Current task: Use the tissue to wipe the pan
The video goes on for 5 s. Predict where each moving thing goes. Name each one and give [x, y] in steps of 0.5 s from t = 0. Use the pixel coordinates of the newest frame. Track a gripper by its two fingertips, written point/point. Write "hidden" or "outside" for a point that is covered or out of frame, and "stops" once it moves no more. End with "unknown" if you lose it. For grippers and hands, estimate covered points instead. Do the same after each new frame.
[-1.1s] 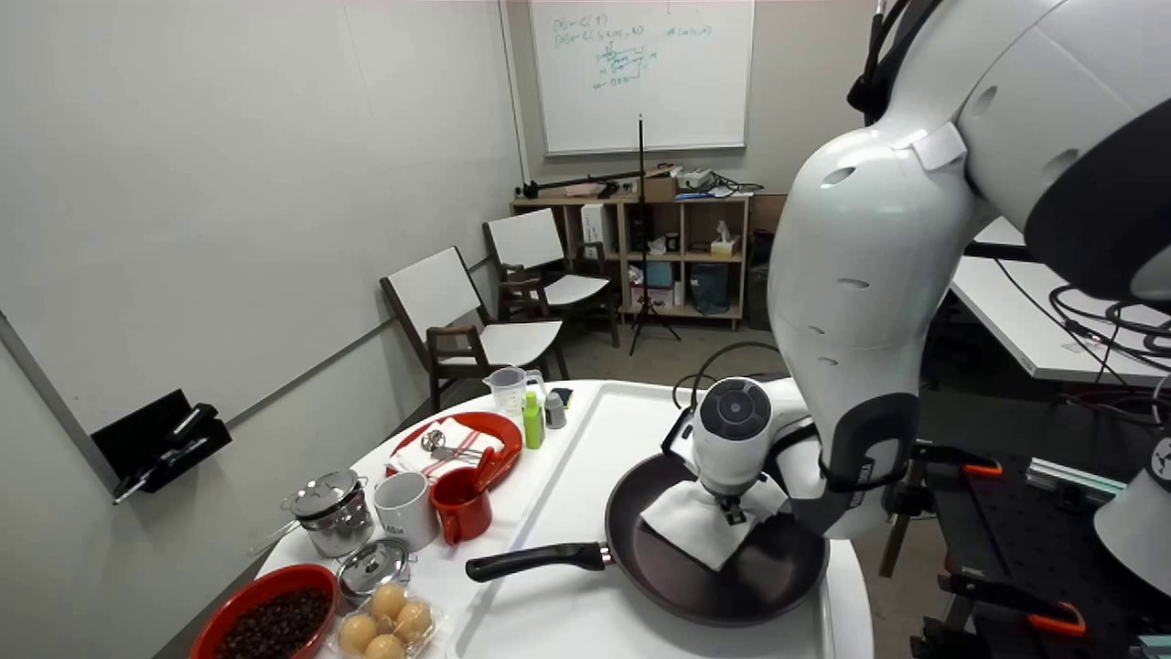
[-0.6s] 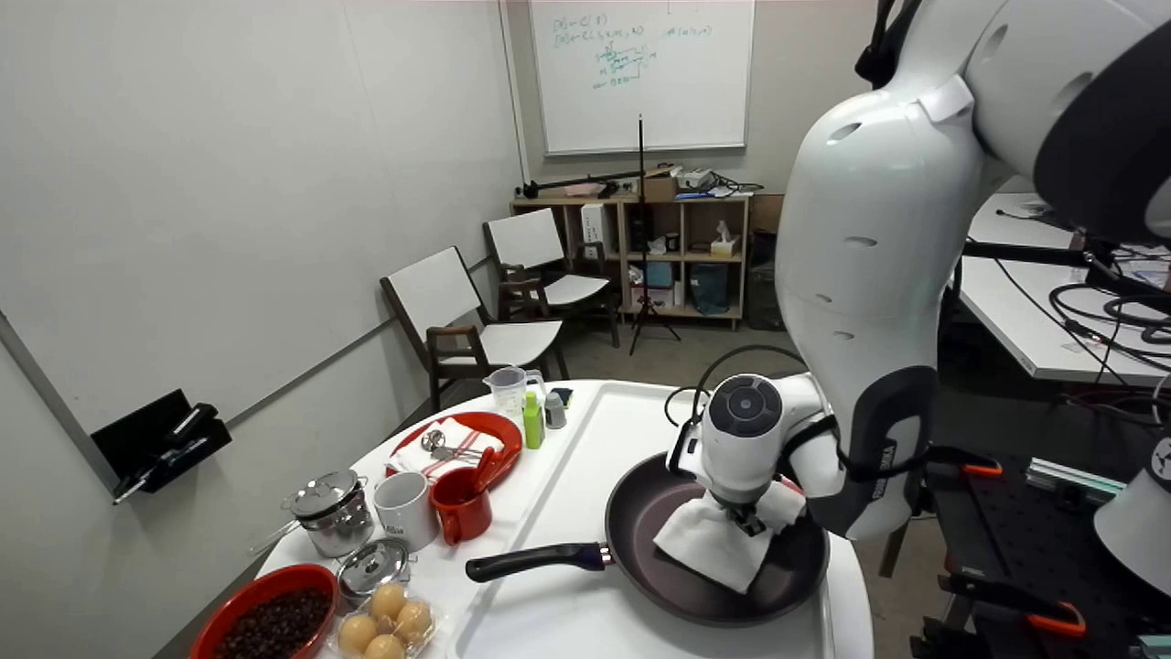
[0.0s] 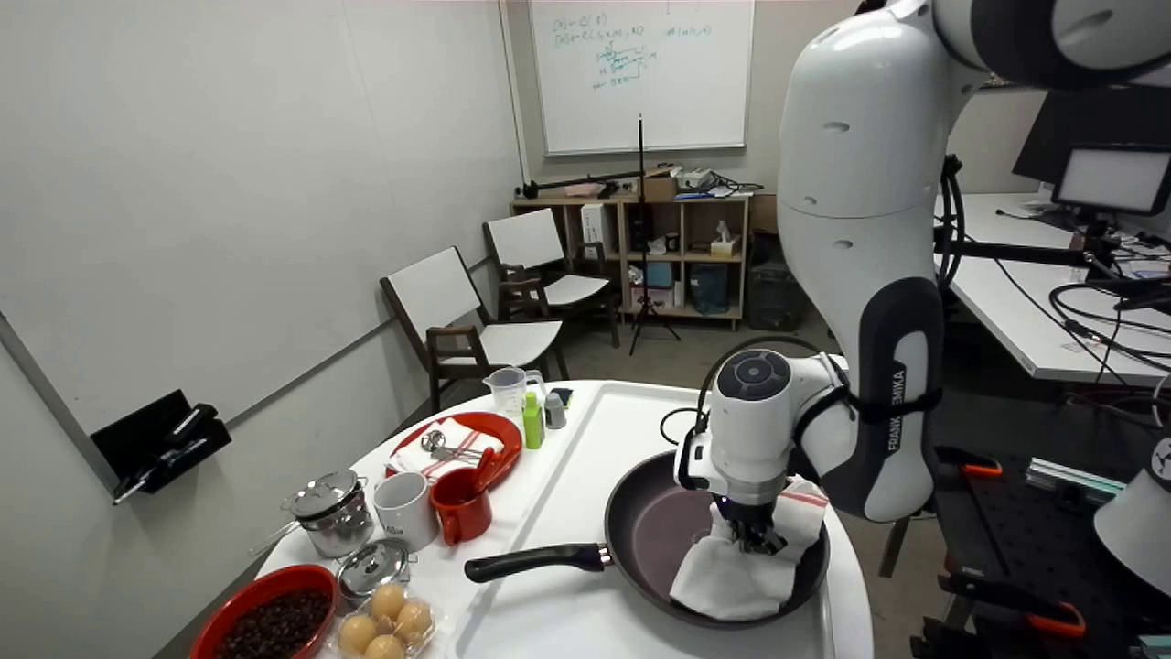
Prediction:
white cloth with red stripes: [750, 556] [733, 576] [675, 590] [618, 579] [602, 578] [588, 563] [585, 553] [594, 556] [613, 509] [632, 448] [656, 398]
gripper: [739, 544]/[743, 548] [719, 580]/[724, 585] [667, 575]/[670, 580] [609, 530]/[612, 535] [606, 539]/[608, 544] [594, 532]/[595, 537] [594, 521]/[595, 525] [603, 523]/[605, 528] [619, 478]/[622, 482] [637, 410]/[638, 414] [658, 371]/[658, 374]

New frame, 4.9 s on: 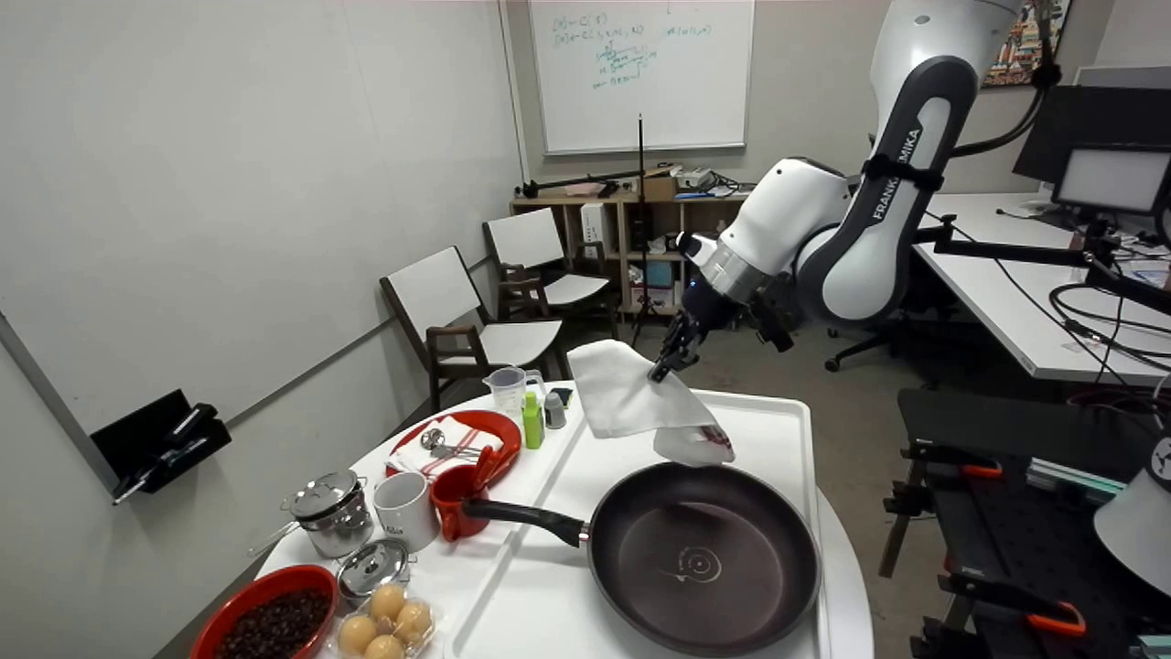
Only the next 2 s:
white cloth with red stripes: [646, 403] [674, 391] [689, 396] [685, 435] [684, 438]
gripper: [651, 376]/[651, 379] [676, 358]/[674, 361] [686, 364]/[685, 366] [688, 376]/[680, 385] [690, 375]/[679, 386]

